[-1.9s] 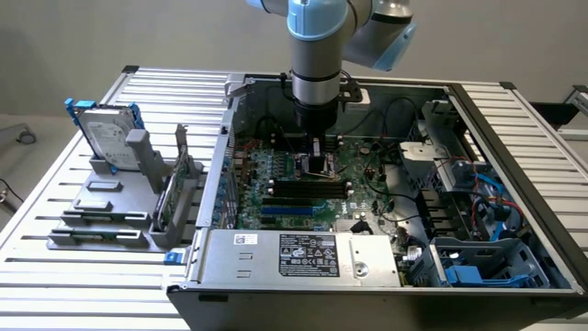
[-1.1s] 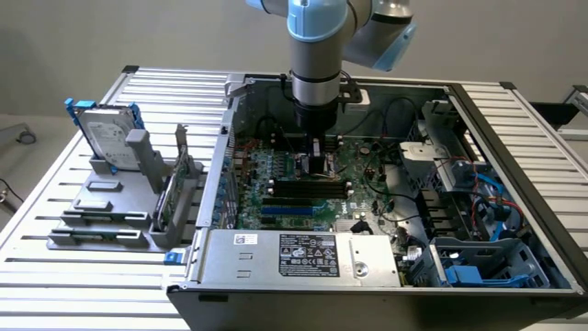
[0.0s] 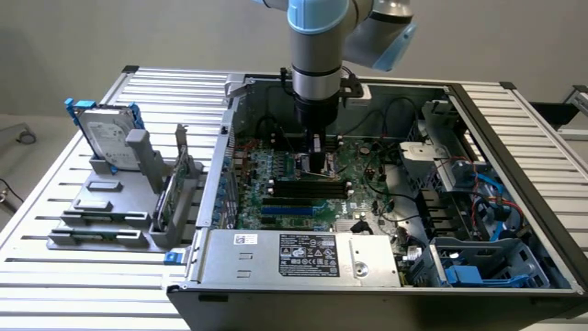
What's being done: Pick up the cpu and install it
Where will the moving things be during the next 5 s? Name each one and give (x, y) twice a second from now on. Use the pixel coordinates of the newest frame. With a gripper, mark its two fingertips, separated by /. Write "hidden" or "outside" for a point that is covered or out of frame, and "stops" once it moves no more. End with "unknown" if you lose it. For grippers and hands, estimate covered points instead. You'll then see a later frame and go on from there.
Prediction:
gripper: (316, 172)/(314, 153) (317, 166)/(315, 147) (316, 163)/(315, 146) (309, 159)/(308, 150) (297, 155)/(297, 154) (293, 154)/(293, 154) (293, 154)/(293, 154) (293, 154)/(293, 154) (293, 154)/(293, 154) (296, 151)/(296, 151) (307, 146)/(307, 146)

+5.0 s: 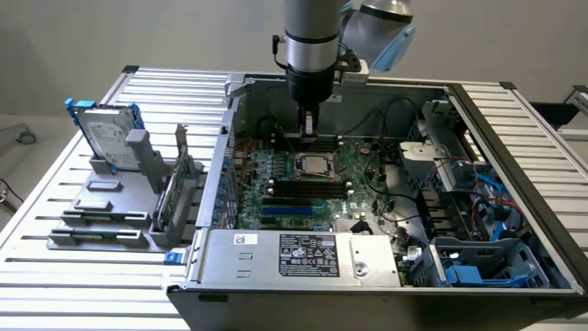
gripper: (307, 146)/(307, 146) (319, 139)/(319, 139) (331, 135)/(331, 134) (343, 135)/(343, 135) (355, 136)/(355, 136) (367, 137)/(367, 137) (378, 140)/(378, 140) (378, 144)/(378, 143) (375, 145)/(375, 145) (372, 148)/(372, 147) (370, 150)/(370, 149)

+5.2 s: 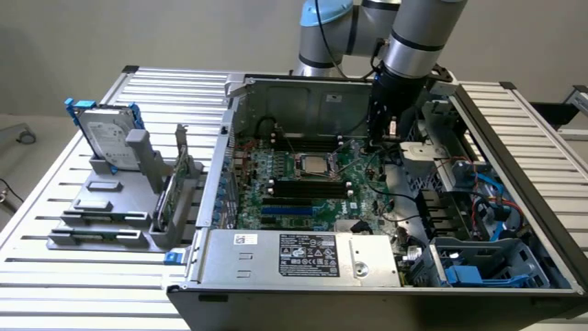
metal CPU socket cover plate: (345, 157) (345, 157) (344, 156) (341, 154) (337, 152) (334, 152) (329, 152) (325, 153) (321, 155) (319, 156) (317, 158)
gripper: (370, 150)/(370, 150) (367, 150)/(367, 150) (364, 150)/(364, 150) (357, 149)/(357, 148) (349, 148)/(349, 147) (343, 147)/(343, 147) (336, 147)/(336, 147) (328, 147)/(328, 147) (320, 147)/(320, 147) (309, 149)/(309, 149) (305, 151)/(305, 151)

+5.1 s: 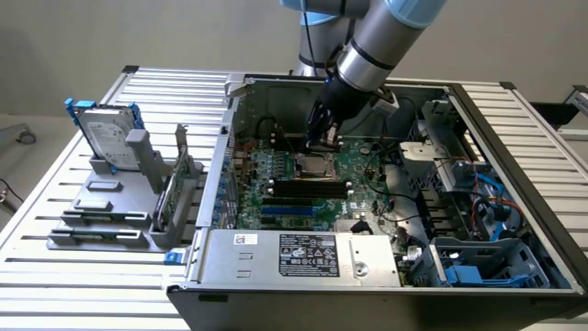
gripper: (305, 152)/(305, 151) (302, 155)/(302, 154) (299, 158)/(299, 157) (299, 158)/(299, 158) (298, 159)/(298, 159) (298, 160)/(298, 160) (298, 162)/(298, 162) (298, 162)/(298, 162) (298, 161)/(298, 161) stops

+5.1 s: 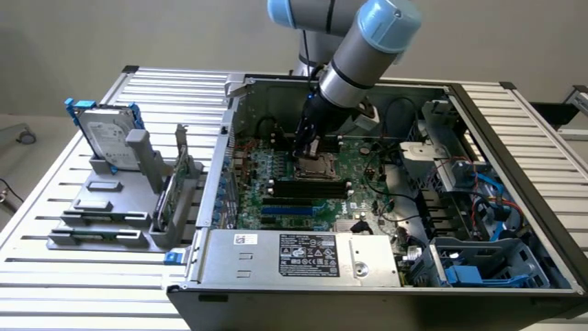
gripper: (292, 159)/(292, 159) (287, 158)/(287, 158) (282, 154)/(282, 154) (278, 148)/(278, 147) (275, 143)/(275, 143) (271, 140)/(271, 140) (270, 138)/(270, 138) (271, 136)/(271, 136) (272, 133)/(272, 133) (274, 132)/(274, 131) (277, 131)/(277, 131)

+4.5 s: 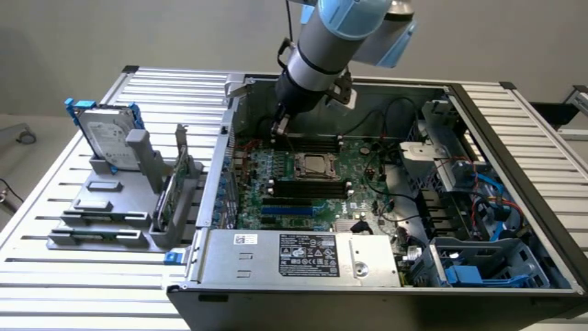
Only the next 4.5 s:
thin metal socket lever: (288, 141) (290, 140) (292, 140) (295, 140) (298, 141) (302, 142) stops
gripper: (274, 132)/(274, 131) (277, 131)/(277, 131) (280, 131)/(280, 130) (284, 131)/(284, 130) (288, 131)/(288, 130) (294, 131)/(294, 131) (298, 132)/(298, 132) (300, 134)/(301, 134) (301, 137)/(301, 137) (299, 140)/(299, 140)

